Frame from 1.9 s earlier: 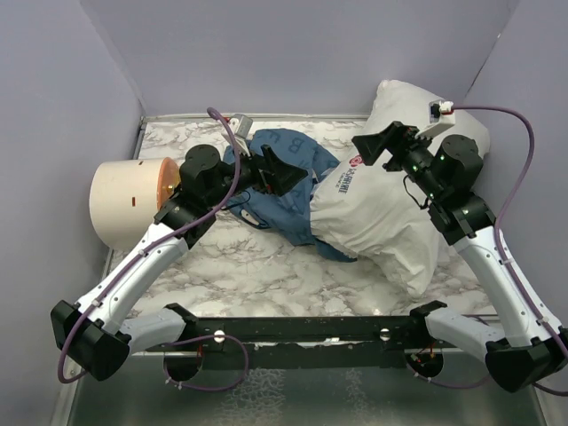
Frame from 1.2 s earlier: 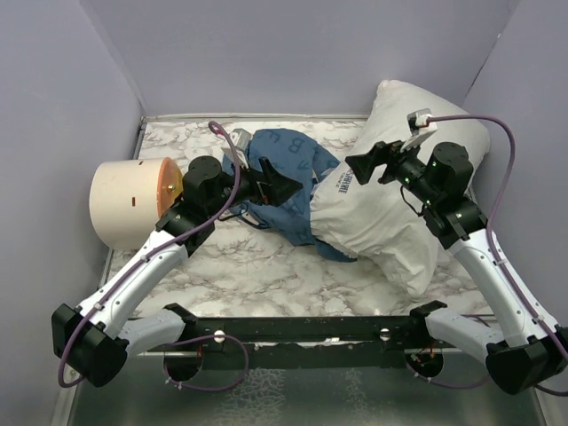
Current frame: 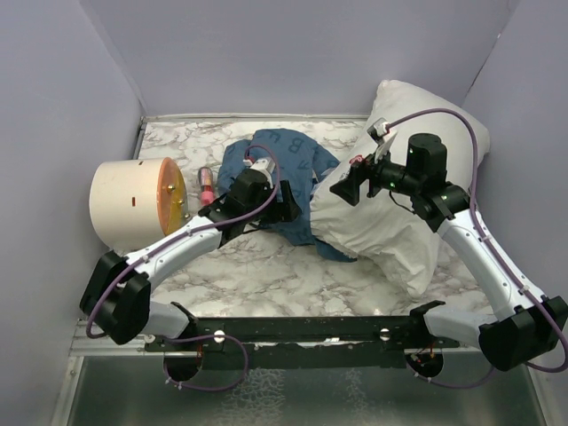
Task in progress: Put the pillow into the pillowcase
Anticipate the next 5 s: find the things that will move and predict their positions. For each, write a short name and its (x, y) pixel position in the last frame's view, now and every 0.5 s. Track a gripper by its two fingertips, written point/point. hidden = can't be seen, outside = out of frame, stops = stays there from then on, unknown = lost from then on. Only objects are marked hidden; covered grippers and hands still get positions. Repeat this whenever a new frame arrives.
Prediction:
blue pillowcase: (284, 188) (283, 188) (281, 189) (279, 195) (278, 201) (276, 201) (276, 201) (276, 201) (276, 201) (265, 193) (238, 206)
robot's left gripper: (278, 212)/(301, 211) (290, 209)/(292, 209) (272, 208)/(272, 208) (258, 224)/(258, 224) (237, 209)/(261, 212) (228, 191)/(250, 188) (226, 208)/(248, 203) (232, 203)/(252, 197) (245, 204)/(247, 204) (232, 177)/(232, 177) (208, 192)/(208, 192)
robot's right gripper: (331, 187)/(351, 169) (331, 191)/(351, 172) (329, 196)/(347, 178) (315, 200)/(333, 180) (310, 197)/(325, 177) (291, 169)/(308, 153) (274, 145)/(297, 136) (274, 162)/(297, 154) (285, 165)/(286, 164) (270, 127)/(271, 127) (221, 116)/(221, 114)

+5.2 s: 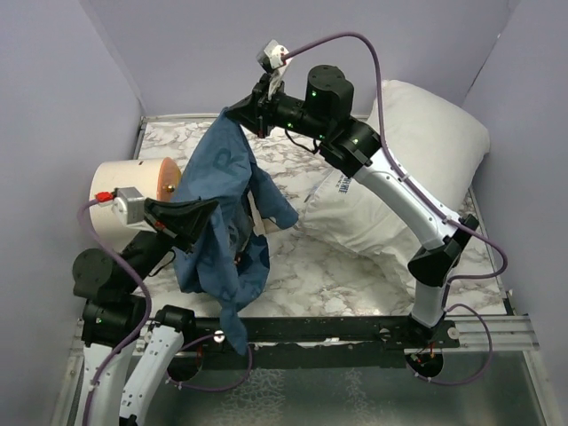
white pillow: (405, 184) (405, 184) (405, 184) (405, 184) (405, 184) (405, 184) (386, 172) (377, 172) (375, 172) (374, 172) (380, 171)
blue pillowcase: (225, 218) (248, 219) (246, 222) (248, 221) (248, 221) (248, 221) (245, 229) (244, 231) (242, 228) stops
robot's left gripper: (218, 197)/(218, 197) (227, 222)/(236, 222) (225, 217)/(241, 216) (282, 216)/(299, 219) (296, 227)/(317, 226) (314, 223)/(333, 219) (286, 172)/(286, 172) (285, 156)/(295, 154) (248, 150)/(272, 152) (228, 181)/(257, 184) (237, 170)/(260, 171)
robot's right gripper: (226, 111)/(227, 110) (228, 132)/(240, 123) (252, 184)/(272, 161) (329, 156)/(357, 142) (419, 140)/(448, 160) (435, 176)/(454, 203) (399, 185)/(400, 186) (370, 169)/(378, 170) (323, 149)/(340, 129) (275, 145)/(295, 121) (307, 158)/(308, 157)

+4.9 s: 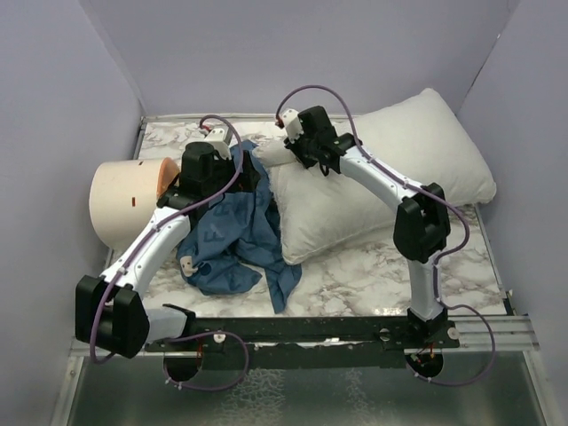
white pillow: (376, 170) (397, 176) (398, 176) (398, 176) (398, 176) (398, 177) (398, 178) (398, 178) (398, 178) (398, 178) (392, 180)
robot's left gripper: (234, 173)/(260, 175) (255, 169)/(278, 174) (250, 181)/(269, 190) (255, 174)/(255, 174) (250, 160)/(250, 160) (224, 195)/(234, 195) (230, 167)/(250, 169) (248, 187)/(268, 192) (244, 195)/(252, 198) (249, 174)/(249, 174) (259, 148)/(259, 148)
robot's right gripper: (300, 159)/(304, 156) (328, 153)/(330, 152) (327, 151)/(329, 150) (325, 152)/(327, 151) (320, 156)/(322, 155) (320, 159)/(321, 158) (320, 160)/(322, 159) (320, 161)/(322, 160) (320, 161)/(321, 160) (320, 161)/(321, 160) (316, 169)/(317, 168)

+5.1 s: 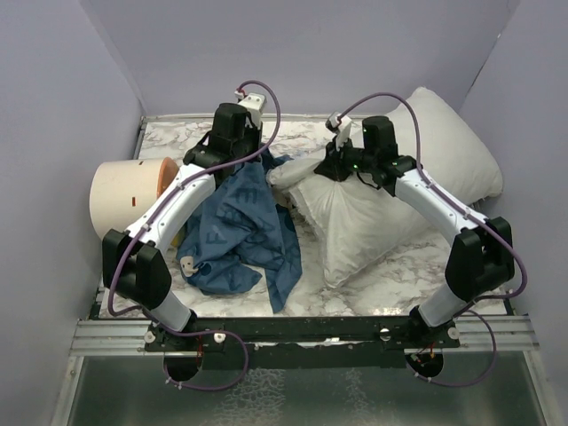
white pillow: (390, 181) (388, 179) (369, 178) (369, 172) (369, 172) (369, 170) (365, 171) (363, 171) (362, 169) stops
robot's left gripper: (260, 146)/(260, 146) (261, 144)/(261, 144) (272, 144)/(272, 144) (267, 148)/(267, 148) (270, 154)/(270, 154) (274, 147)/(275, 148) (252, 155)/(269, 158) (243, 208)/(256, 208) (256, 224)/(268, 220) (262, 232)/(274, 228) (265, 226)/(272, 224)
robot's right gripper: (314, 170)/(315, 169) (304, 163)/(305, 162) (287, 154)/(288, 153) (291, 140)/(293, 139) (284, 144)/(285, 143) (283, 138)/(285, 136) (276, 158)/(292, 139) (289, 224)/(289, 185) (287, 259)/(281, 224) (287, 219)/(288, 215) (289, 209)/(289, 207)

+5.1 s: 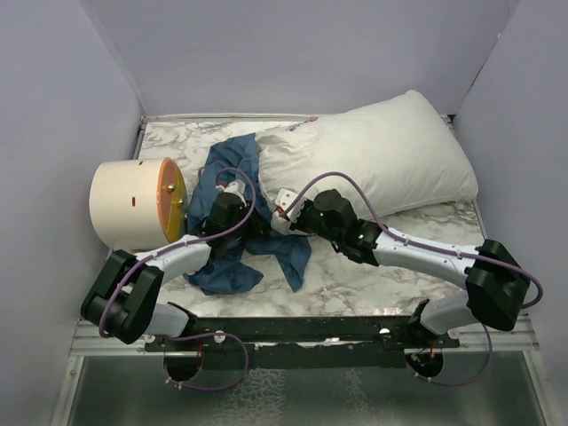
robot's left gripper: (266, 227)/(270, 225) (265, 226)/(265, 226) (277, 217)/(277, 217) (284, 211)/(284, 211) (287, 217)/(290, 217) (262, 219)/(275, 221) (269, 204)/(278, 204) (261, 222)/(265, 222) (240, 225)/(242, 225) (259, 224)/(259, 224) (276, 205)/(276, 205)
robot's right gripper: (290, 206)/(291, 205) (295, 197)/(296, 196) (288, 195)/(289, 193) (282, 202)/(282, 201) (269, 209)/(271, 206) (286, 217)/(295, 195) (291, 209)/(300, 192) (294, 210)/(304, 195) (294, 214)/(303, 200) (280, 220)/(295, 193) (280, 201)/(282, 199)

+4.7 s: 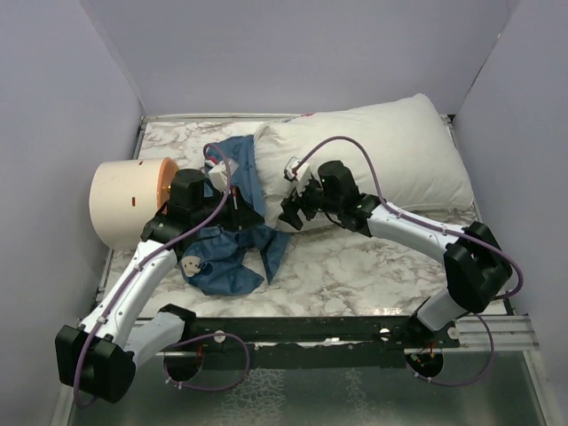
white pillow: (365, 163) (367, 163) (359, 168) (357, 166) (356, 168) (354, 170) (359, 184) (360, 188) (360, 188) (369, 187) (381, 185)
blue pillowcase: (234, 218) (233, 214) (233, 217) (232, 217) (232, 217) (232, 217) (229, 241) (228, 248) (229, 246) (236, 243) (243, 234)
robot's left gripper: (265, 219)/(265, 219) (277, 205)/(277, 205) (272, 219)/(276, 219) (242, 208)/(261, 212) (236, 190)/(253, 191) (220, 199)/(239, 200) (227, 186)/(240, 185) (230, 180)/(246, 179) (246, 169)/(246, 169) (287, 143)/(287, 143) (312, 146)/(316, 146)
robot's right gripper: (281, 214)/(293, 194) (274, 196)/(275, 195) (264, 222)/(265, 221) (276, 239)/(279, 215) (268, 146)/(289, 123) (263, 140)/(273, 132) (277, 171)/(278, 170) (277, 174)/(278, 173) (277, 174)/(278, 173) (275, 180)/(276, 179) (301, 151)/(304, 150)

